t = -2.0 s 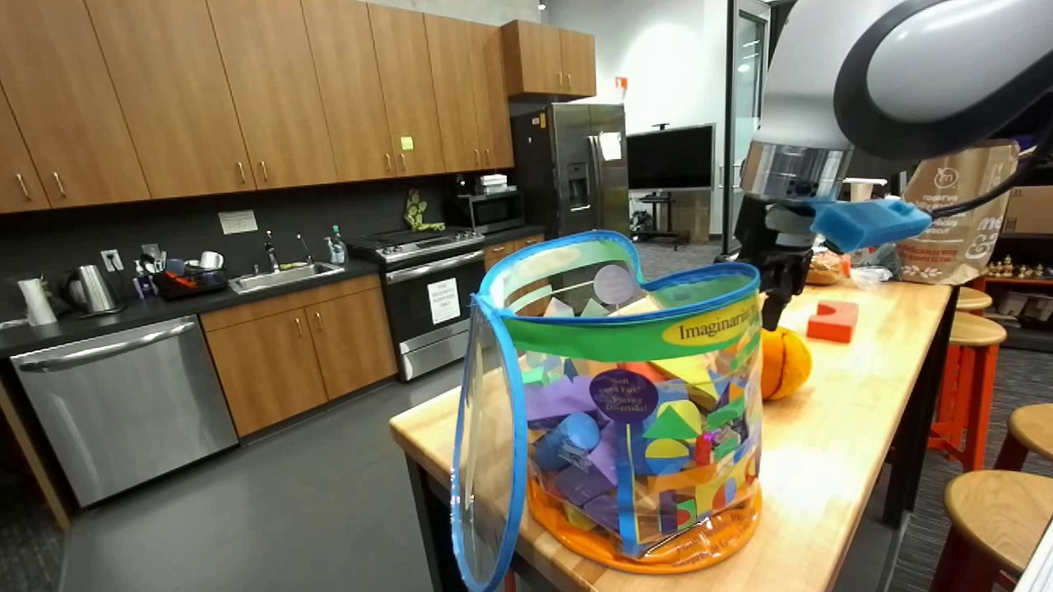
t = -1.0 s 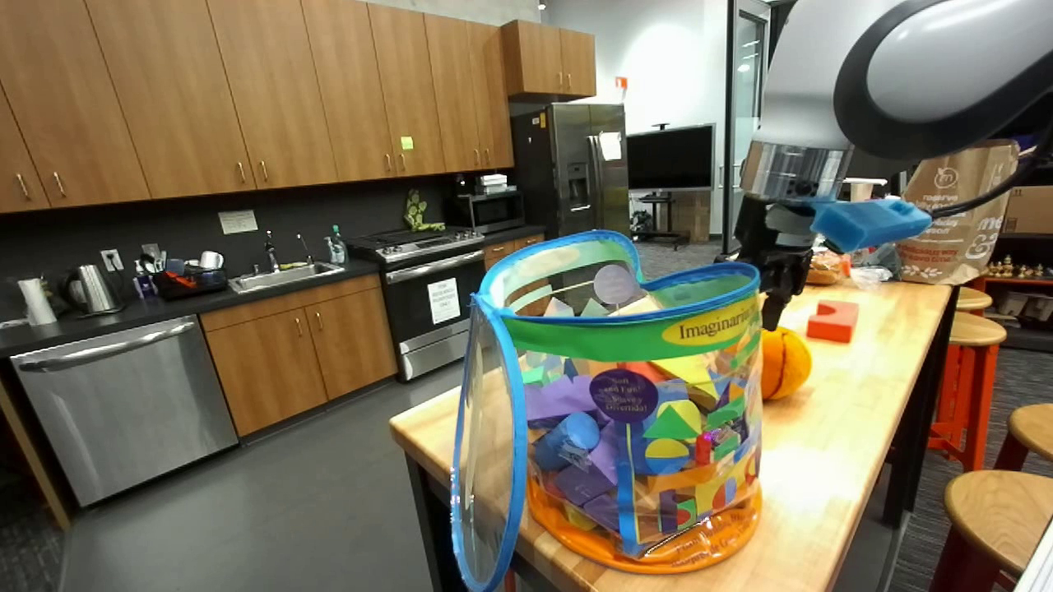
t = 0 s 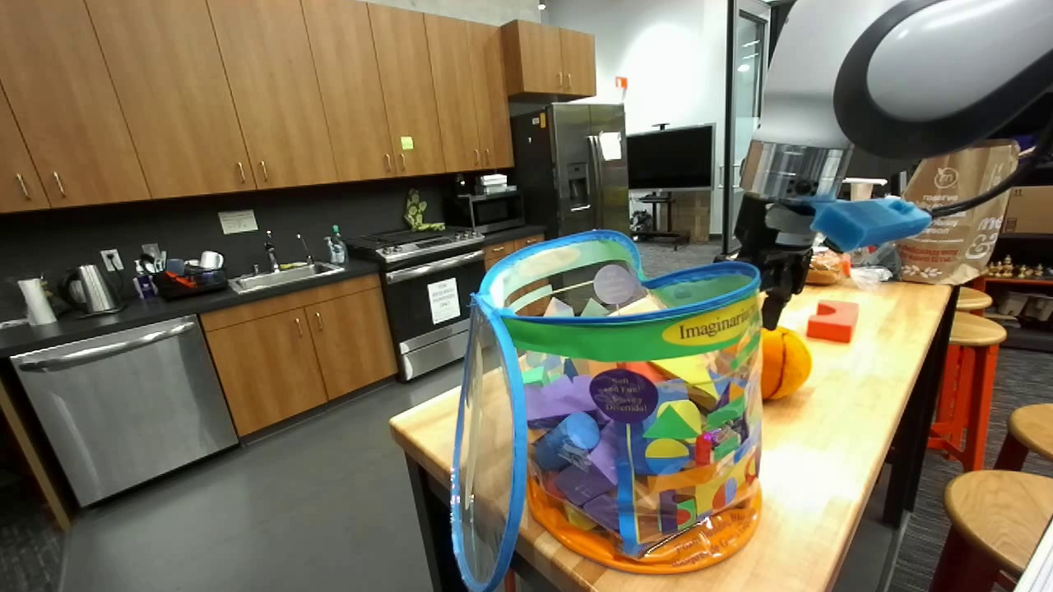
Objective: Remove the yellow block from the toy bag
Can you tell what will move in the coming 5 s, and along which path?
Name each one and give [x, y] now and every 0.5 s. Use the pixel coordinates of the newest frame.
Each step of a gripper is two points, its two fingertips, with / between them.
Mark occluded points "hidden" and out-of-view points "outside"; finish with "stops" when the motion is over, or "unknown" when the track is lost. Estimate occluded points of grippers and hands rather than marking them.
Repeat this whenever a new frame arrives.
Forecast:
gripper: [762, 331]/[718, 347] [780, 307]/[738, 328] [786, 232]/[747, 254] [740, 157]/[701, 174] [727, 155]/[689, 172] [727, 155]/[688, 171] [720, 126]/[680, 141] [629, 84]/[589, 97] [608, 119]/[574, 133] [612, 138]/[583, 151] [590, 181]/[565, 196]

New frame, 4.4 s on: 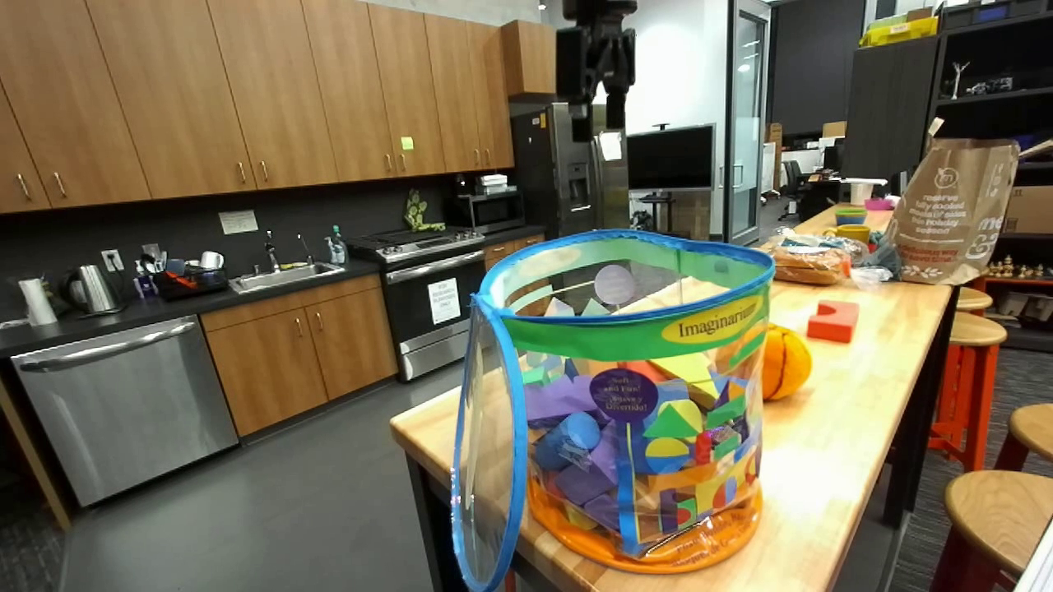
gripper: [614, 133]/[584, 145] [595, 173]/[569, 188] [581, 192]/[557, 207] [581, 193]/[557, 209] [579, 203]/[555, 218] [586, 269]/[564, 284] [597, 297]/[575, 313] [592, 313]/[550, 319] [615, 322]/[561, 338] stops

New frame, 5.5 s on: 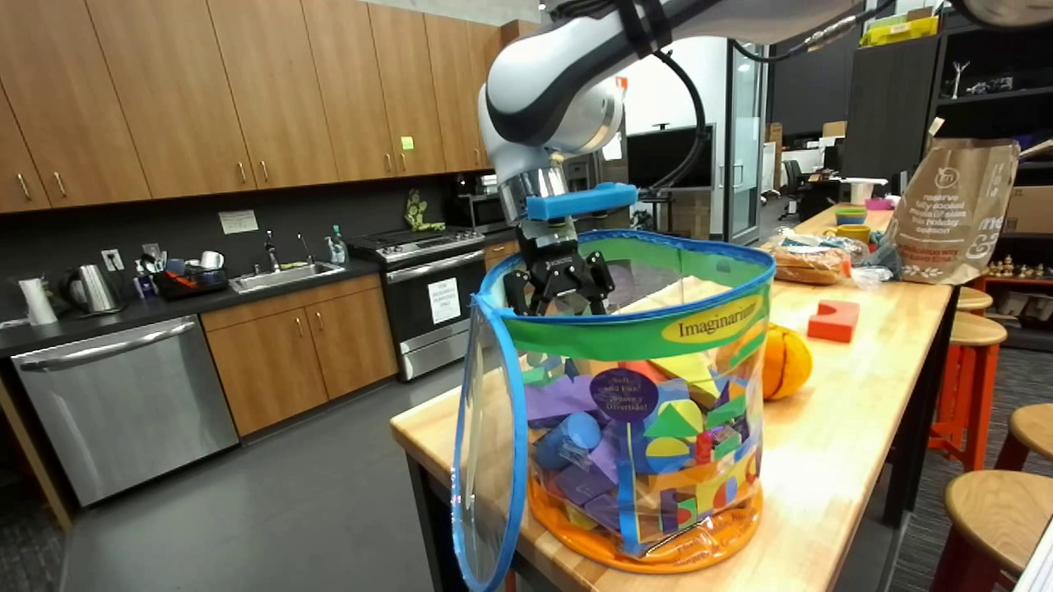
yellow rectangular block: [563, 329] [563, 329] [563, 329] [563, 329] [564, 332] [571, 347] [578, 350] [583, 350] [593, 340] [609, 308] [622, 281]
gripper: [602, 332]/[551, 351] [603, 333]/[552, 353] [602, 334]/[552, 352] [590, 333]/[539, 349] [589, 336]/[539, 353] [586, 366]/[537, 383] [597, 369]/[555, 384] [598, 369]/[576, 377] [608, 353]/[586, 362] [614, 309]/[592, 318] [623, 280]/[601, 290]

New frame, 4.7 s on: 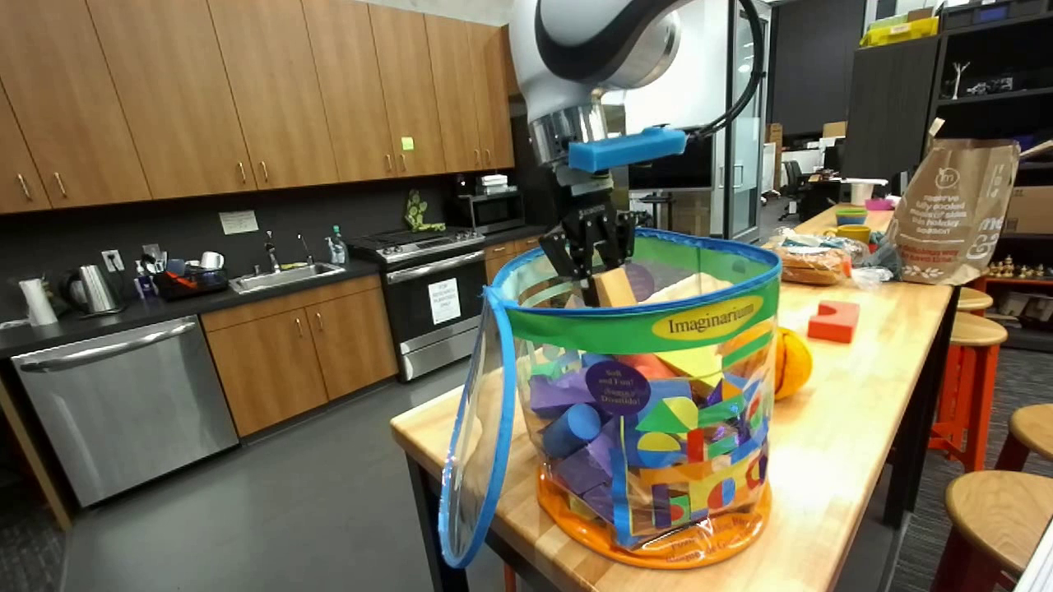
yellow rectangular block: [615, 294] [625, 274] [638, 251] [652, 227] [682, 189] [718, 186] [739, 226] [727, 259] [713, 284] [703, 297] [697, 302]
gripper: [617, 298]/[594, 307] [626, 270]/[603, 279] [640, 248]/[616, 257] [652, 227]/[628, 236] [680, 177]/[655, 185] [725, 176]/[700, 182] [745, 219]/[723, 224] [728, 254]/[709, 259] [721, 277]/[704, 284] [724, 299]/[708, 307] [718, 301]/[693, 314]

